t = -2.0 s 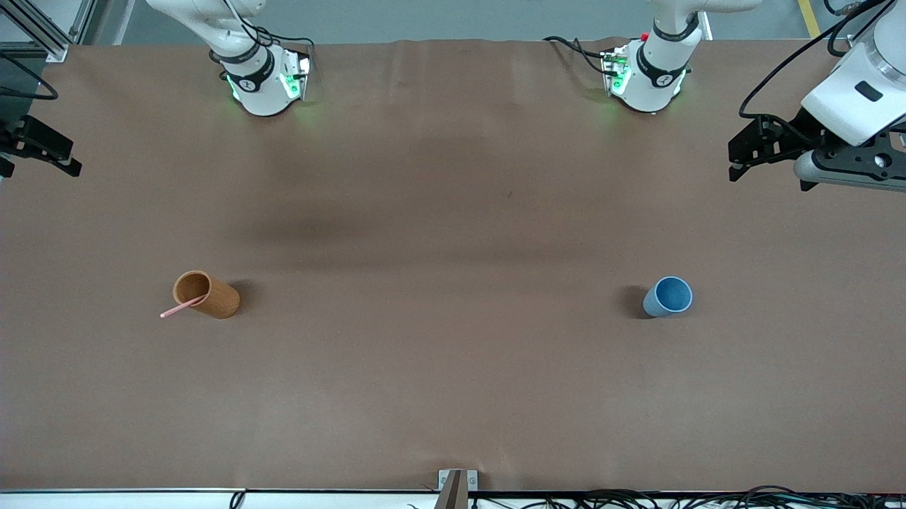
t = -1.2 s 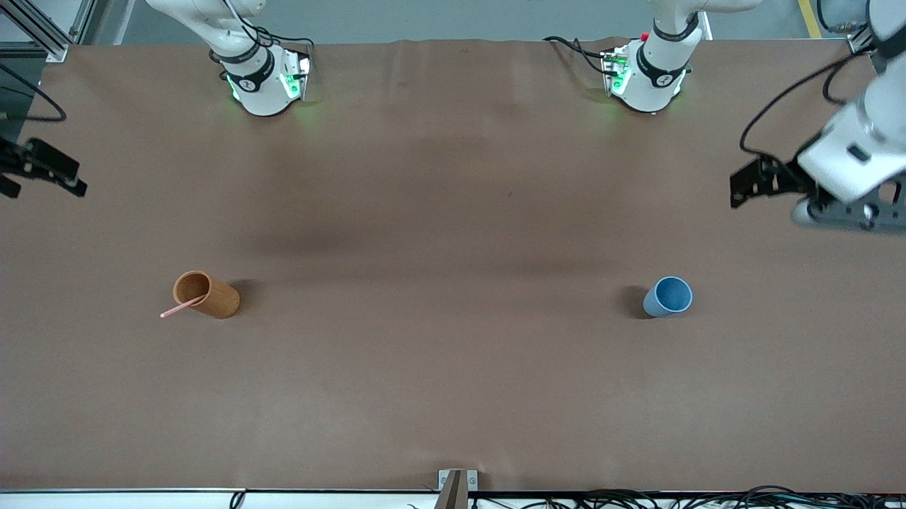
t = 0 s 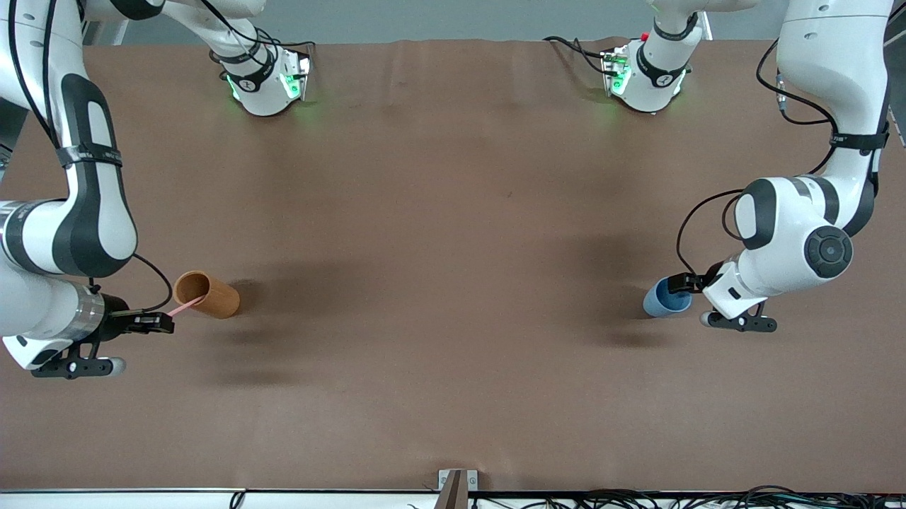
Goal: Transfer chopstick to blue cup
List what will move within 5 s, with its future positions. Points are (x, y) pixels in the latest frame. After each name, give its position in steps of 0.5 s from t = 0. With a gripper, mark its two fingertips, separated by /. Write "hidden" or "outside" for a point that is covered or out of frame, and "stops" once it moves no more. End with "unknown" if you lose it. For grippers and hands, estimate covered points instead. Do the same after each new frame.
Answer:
pink chopstick: (195, 301) (198, 300) (196, 301) (195, 301) (166, 280) (118, 238) (123, 200) (136, 203) (217, 207) (306, 213) (412, 233)
blue cup: (668, 297) (668, 297) (667, 299) (633, 283) (550, 267) (481, 266) (467, 271) stops
robot's left gripper: (672, 290)/(711, 294) (671, 296)/(699, 298) (679, 300)/(681, 300) (666, 289)/(668, 289) (551, 260)/(554, 260) (493, 263)/(494, 263) (480, 267)/(481, 266) (476, 271)/(482, 269) (515, 282)/(554, 273) (621, 263)/(673, 262) (717, 198)/(778, 209)
robot's right gripper: (146, 328)/(170, 327) (152, 314)/(173, 313) (157, 316)/(170, 317) (160, 319)/(165, 319) (132, 313)/(137, 313) (63, 239)/(68, 239) (74, 194)/(80, 194) (75, 196)/(81, 196) (115, 197)/(121, 197) (272, 200)/(278, 200) (410, 226)/(415, 226)

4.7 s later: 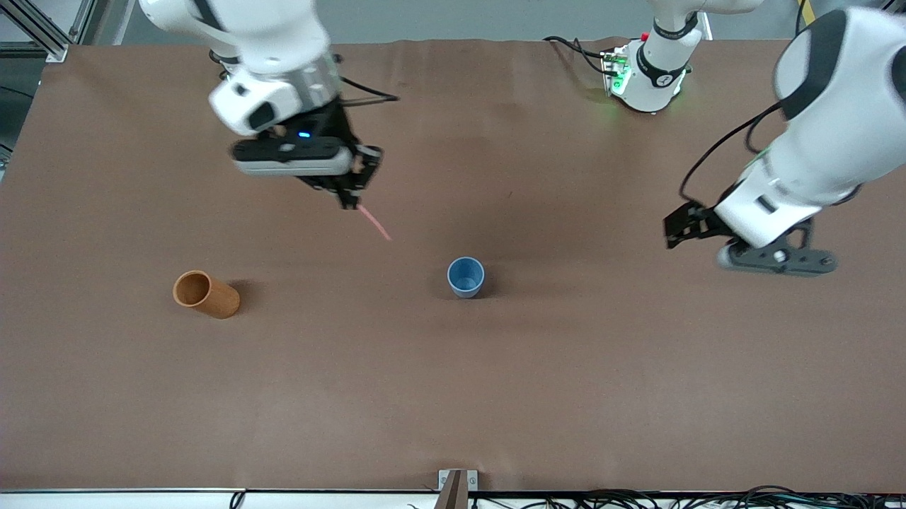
pink chopstick: (372, 221) (442, 242) (455, 254) (463, 264) (474, 260) stops
robot's left gripper: (670, 244)/(725, 249) (745, 169)/(808, 180) (747, 168)/(810, 177) (750, 164)/(814, 174) (756, 164)/(820, 173) (755, 165)/(819, 174) (751, 167)/(814, 176) (749, 170)/(811, 179) stops
robot's right gripper: (347, 205)/(353, 205) (435, 230)/(440, 229) (460, 236)/(465, 235) (466, 249)/(471, 248) (473, 261)/(482, 258) (448, 266)/(491, 254) (372, 230)/(427, 227) (211, 192)/(270, 207) (115, 179)/(173, 195) (48, 176)/(108, 185) (26, 181)/(90, 187)

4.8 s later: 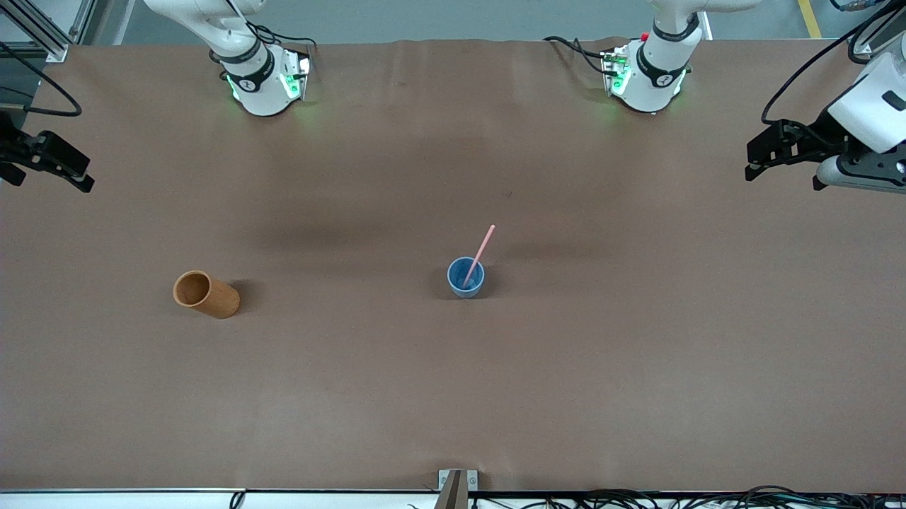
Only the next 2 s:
robot's right gripper: (24, 180)/(89, 187) (36, 188)/(100, 189) (50, 191)/(108, 190) stops

